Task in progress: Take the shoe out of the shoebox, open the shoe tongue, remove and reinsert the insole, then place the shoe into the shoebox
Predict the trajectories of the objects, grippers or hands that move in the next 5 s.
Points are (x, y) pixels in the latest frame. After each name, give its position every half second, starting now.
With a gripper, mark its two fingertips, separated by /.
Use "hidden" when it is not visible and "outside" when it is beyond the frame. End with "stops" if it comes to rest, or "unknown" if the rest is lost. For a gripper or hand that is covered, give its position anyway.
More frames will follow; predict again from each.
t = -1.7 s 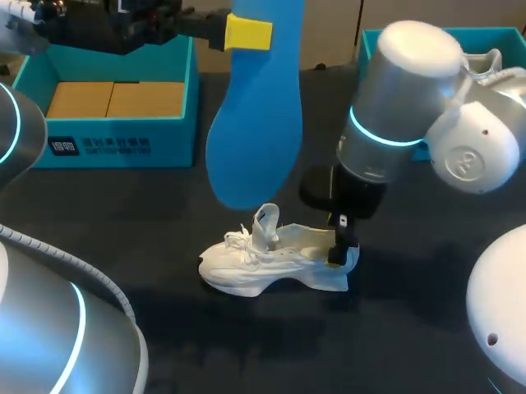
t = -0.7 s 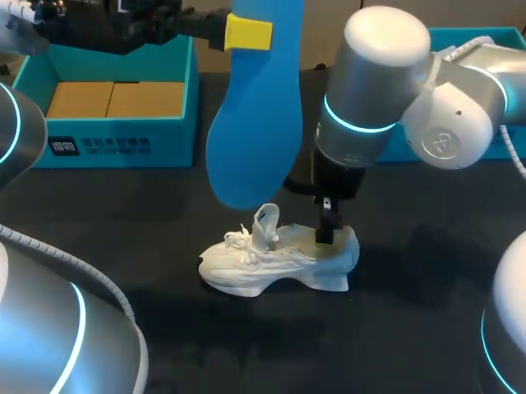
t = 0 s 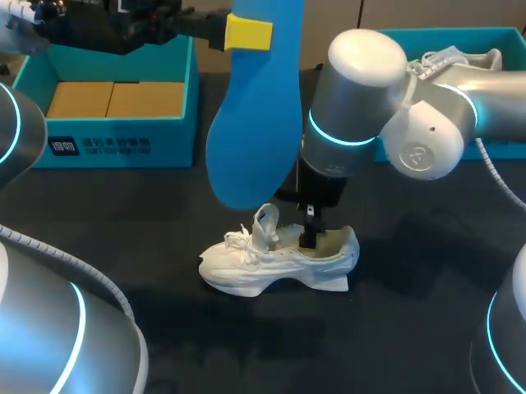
white sneaker: (278, 259) (277, 259) (276, 259) (273, 241) (270, 243) (269, 247) (278, 256) (285, 257) (293, 257) (295, 262) (296, 263)
robot's right gripper: (303, 248)/(303, 212) (304, 246)/(304, 230) (302, 241)/(302, 240) (299, 232)/(300, 231) (296, 236)/(297, 235) (289, 248)/(290, 248) (295, 262)/(297, 262) (304, 270)/(305, 269) (310, 270)/(311, 270) (312, 275)/(314, 275) (296, 275)/(321, 275)

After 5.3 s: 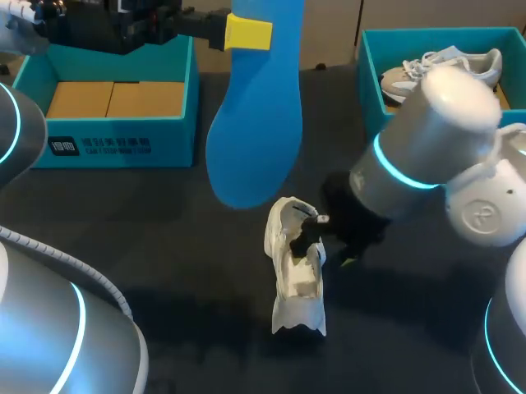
robot's right gripper: (294, 263)/(335, 263) (316, 254)/(354, 255) (296, 237)/(331, 226) (309, 225)/(334, 205) (315, 226)/(347, 213) (327, 233)/(357, 220) (327, 209)/(363, 210) (338, 203)/(375, 219) (347, 197)/(382, 218) (344, 189)/(377, 211) (344, 161)/(368, 190)

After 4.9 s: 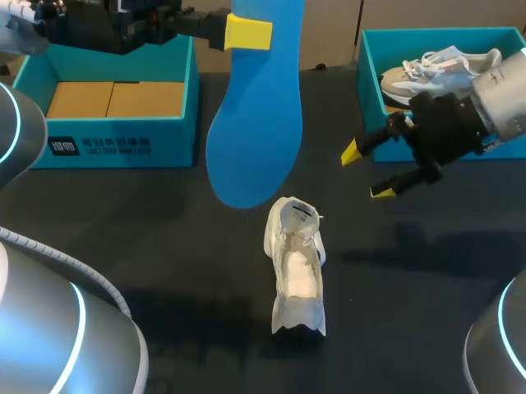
black and blue insole: (258, 97) (258, 97) (260, 79) (261, 62) (263, 52) (265, 60) (269, 85) (265, 96) (264, 118) (264, 129) (269, 148)
robot's left gripper: (270, 36)/(269, 37) (270, 36)/(269, 37) (266, 25)/(266, 26) (262, 24)/(262, 27) (270, 31)/(270, 35) (273, 61)/(273, 64) (272, 87)/(272, 90) (272, 101)/(272, 104) (268, 136)/(268, 137) (267, 137)/(267, 139) (272, 163)/(272, 164)
robot's right gripper: (343, 164)/(370, 192) (345, 148)/(360, 181) (354, 145)/(359, 179) stops

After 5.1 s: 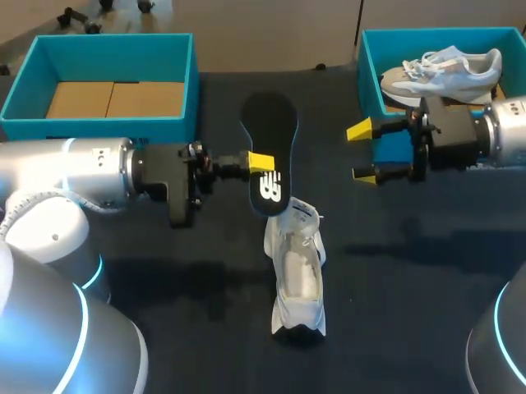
black and blue insole: (270, 152) (276, 154) (281, 159) (282, 160) (282, 160) (282, 160) (282, 161) (282, 161) (280, 155) (280, 153) (281, 150)
robot's left gripper: (273, 165)/(273, 167) (280, 169)/(280, 170) (286, 173)/(286, 174) stops
robot's right gripper: (348, 139)/(354, 173) (331, 130)/(336, 166) (323, 127)/(329, 163) (312, 125)/(319, 162) (298, 122)/(307, 159) (290, 134)/(299, 162) (286, 137)/(293, 154) (286, 139)/(291, 151) (285, 135)/(290, 146) (285, 136)/(288, 144) (287, 140)/(288, 142)

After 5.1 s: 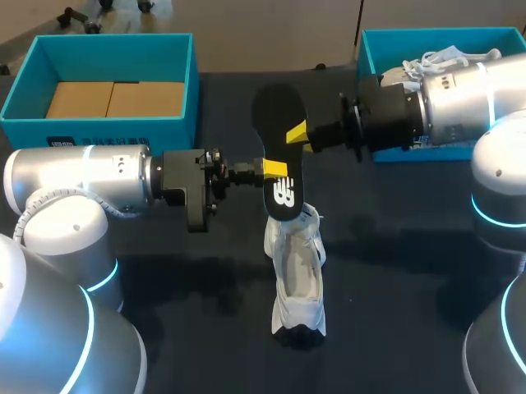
black and blue insole: (281, 149) (284, 152) (285, 155) (286, 159) stops
robot's left gripper: (286, 172)/(286, 173) (275, 160)/(274, 177) (238, 141)/(228, 168) (228, 128)/(213, 156) (236, 81)/(211, 114) (271, 69)/(232, 96) (295, 68)/(248, 88) (302, 68)/(251, 82) (303, 65)/(252, 79) (322, 67)/(270, 78) (316, 60)/(266, 81)
robot's right gripper: (287, 141)/(288, 142) (290, 143)/(290, 145) (294, 154)/(295, 155) stops

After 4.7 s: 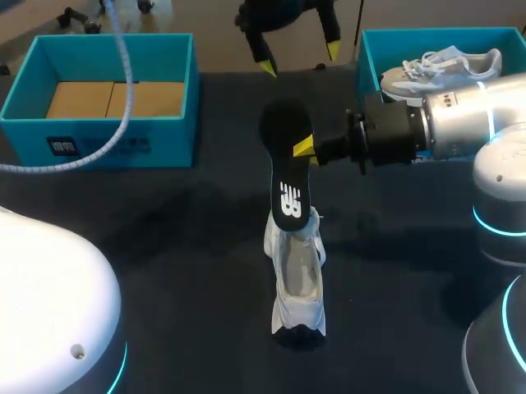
robot's left gripper: (329, 58)/(278, 72) (302, 62)/(256, 90) (264, 71)/(231, 109) (238, 80)/(219, 123) (233, 93)/(222, 136) (240, 108)/(235, 150) (241, 109)/(237, 152) (262, 120)/(262, 161) (274, 123)/(276, 162) (281, 126)/(283, 150) (288, 130)/(289, 147)

